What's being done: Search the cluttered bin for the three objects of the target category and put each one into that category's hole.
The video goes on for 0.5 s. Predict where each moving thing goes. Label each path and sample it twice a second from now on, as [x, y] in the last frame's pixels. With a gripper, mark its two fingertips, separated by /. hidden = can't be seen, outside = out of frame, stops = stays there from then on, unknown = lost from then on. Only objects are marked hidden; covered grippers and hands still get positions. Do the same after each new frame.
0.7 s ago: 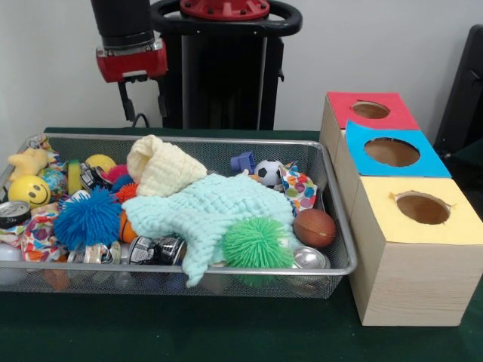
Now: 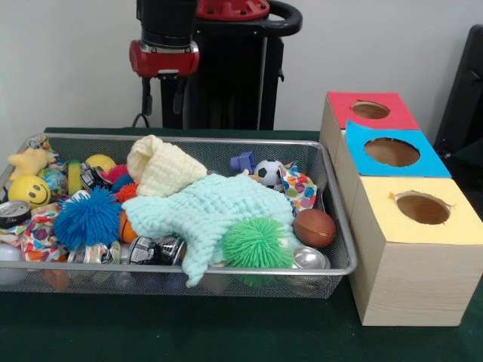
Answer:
gripper: [172, 111]/[150, 113] [157, 103]/[134, 104]

